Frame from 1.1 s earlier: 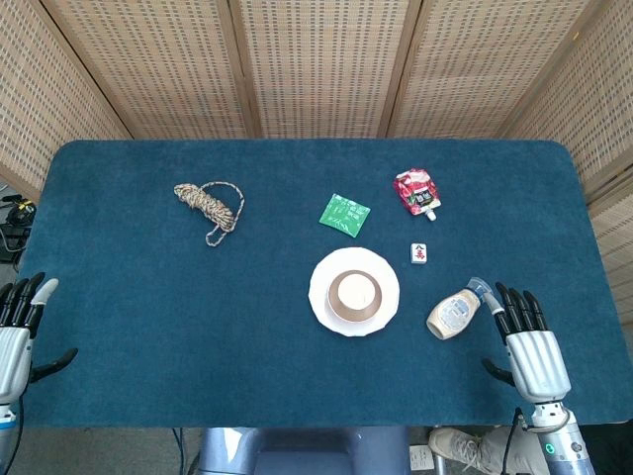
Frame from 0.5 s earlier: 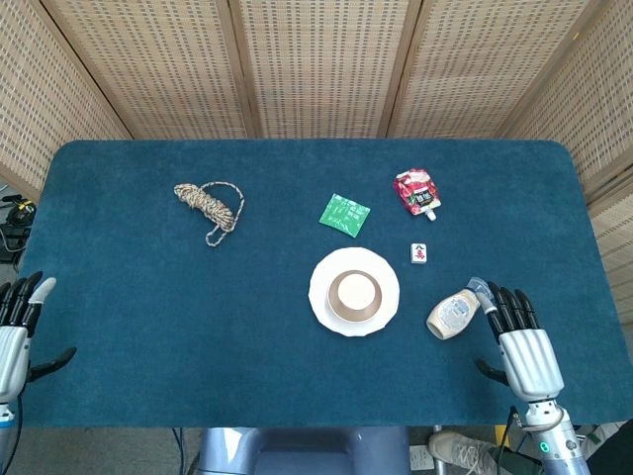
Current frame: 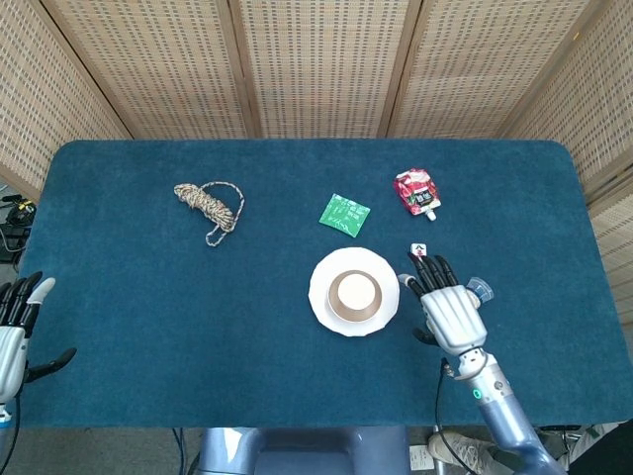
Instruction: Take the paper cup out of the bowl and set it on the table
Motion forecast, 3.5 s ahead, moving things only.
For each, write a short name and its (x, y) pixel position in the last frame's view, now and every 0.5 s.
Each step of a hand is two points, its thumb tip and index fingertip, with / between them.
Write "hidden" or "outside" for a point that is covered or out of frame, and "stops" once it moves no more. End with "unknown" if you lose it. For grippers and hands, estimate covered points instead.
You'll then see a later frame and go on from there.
white paper cup: (356, 292) (356, 292) (356, 293) (356, 295) (360, 279) (411, 258) (438, 277) (435, 277)
right robot hand: (414, 332)/(401, 277) (376, 320)/(361, 273) (363, 314)/(348, 271) (360, 306)/(348, 272) (366, 291)/(355, 255) (418, 270)/(412, 233) (443, 285)/(436, 250) (439, 291)/(432, 239)

